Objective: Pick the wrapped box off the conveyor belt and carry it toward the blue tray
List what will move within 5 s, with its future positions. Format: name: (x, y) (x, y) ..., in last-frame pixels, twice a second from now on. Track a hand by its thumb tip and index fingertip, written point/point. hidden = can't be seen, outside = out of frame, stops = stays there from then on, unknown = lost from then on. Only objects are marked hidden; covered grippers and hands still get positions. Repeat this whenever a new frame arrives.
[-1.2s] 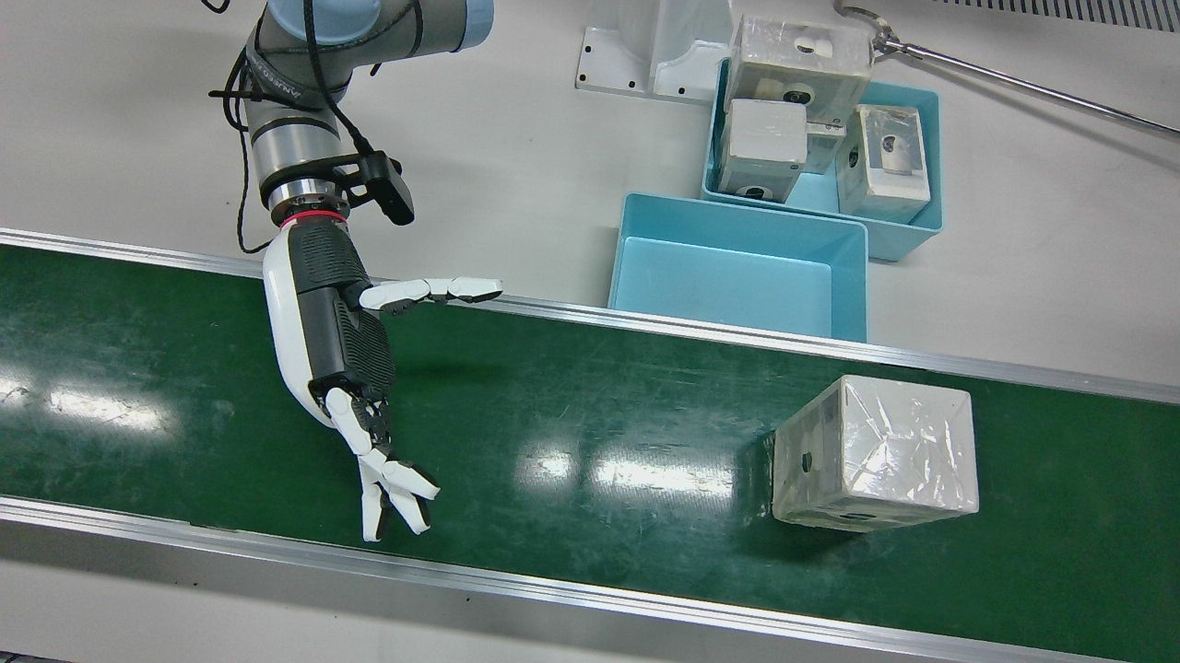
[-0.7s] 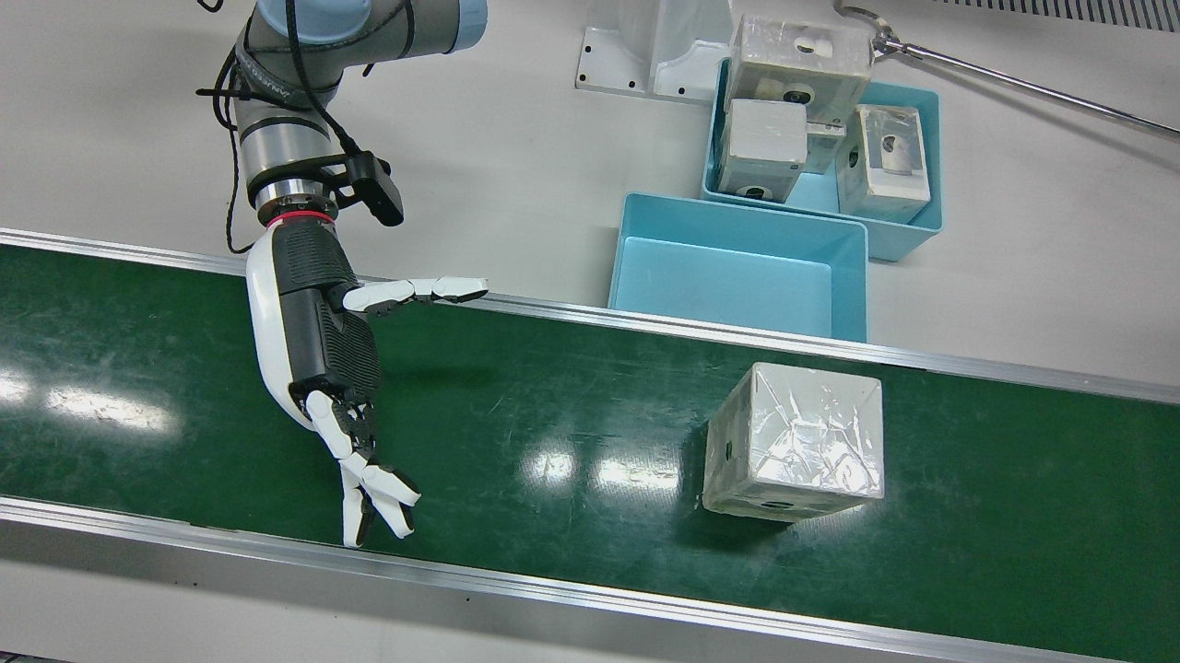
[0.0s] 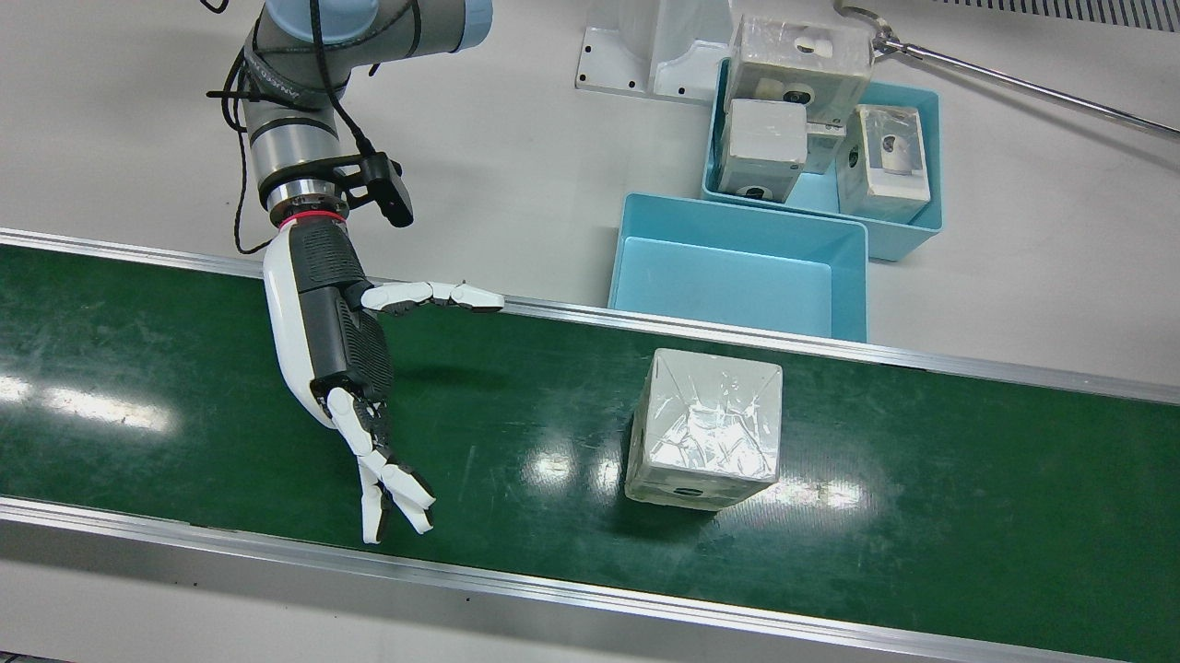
plastic-wrapped white box: (704, 431) (660, 424) (601, 417) (534, 409) (472, 400) (449, 384) (445, 363) (508, 317) (718, 218) (792, 187) (857, 161)
white and black robot hand: (501, 302)/(433, 501) (507, 278)/(439, 506) (507, 274)/(437, 511) (503, 283)/(430, 515) (493, 295)/(416, 521) (485, 301)/(433, 495) (477, 306)/(465, 453) (528, 274)/(550, 392) (707, 160)/(754, 289) (774, 131)/(820, 252) (833, 108)/(878, 220)

